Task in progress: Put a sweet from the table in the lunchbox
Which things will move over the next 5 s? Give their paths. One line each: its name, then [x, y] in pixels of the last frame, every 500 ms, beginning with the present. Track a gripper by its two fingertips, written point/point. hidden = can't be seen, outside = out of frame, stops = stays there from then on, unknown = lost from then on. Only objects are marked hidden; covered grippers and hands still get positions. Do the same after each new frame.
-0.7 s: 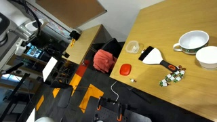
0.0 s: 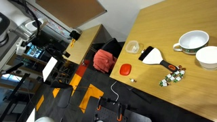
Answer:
gripper: [69, 56]/[63, 58] [80, 55]/[74, 55] [97, 62]/[90, 60] [111, 76]/[104, 71] [112, 79]/[105, 73] [119, 79]/[112, 73] [127, 81]/[120, 75] [132, 84]/[126, 76] [134, 84]/[129, 76] [135, 85]/[131, 77] [136, 84]/[133, 79]

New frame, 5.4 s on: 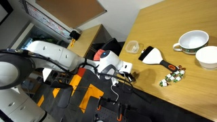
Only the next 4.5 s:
small wrapped sweet: [133, 80] [132, 75] [129, 60] [127, 54] [127, 50] [130, 42] [130, 41] [131, 43] [131, 45] [132, 47]
gripper: [135, 81]/[134, 79] [133, 76]/[132, 74] [131, 61]/[130, 59] [128, 52]/[127, 51] [128, 51]/[127, 50] [132, 42]/[130, 41] [132, 42]/[131, 40] [130, 44]/[129, 43] [131, 45]/[128, 42] [131, 45]/[126, 40]

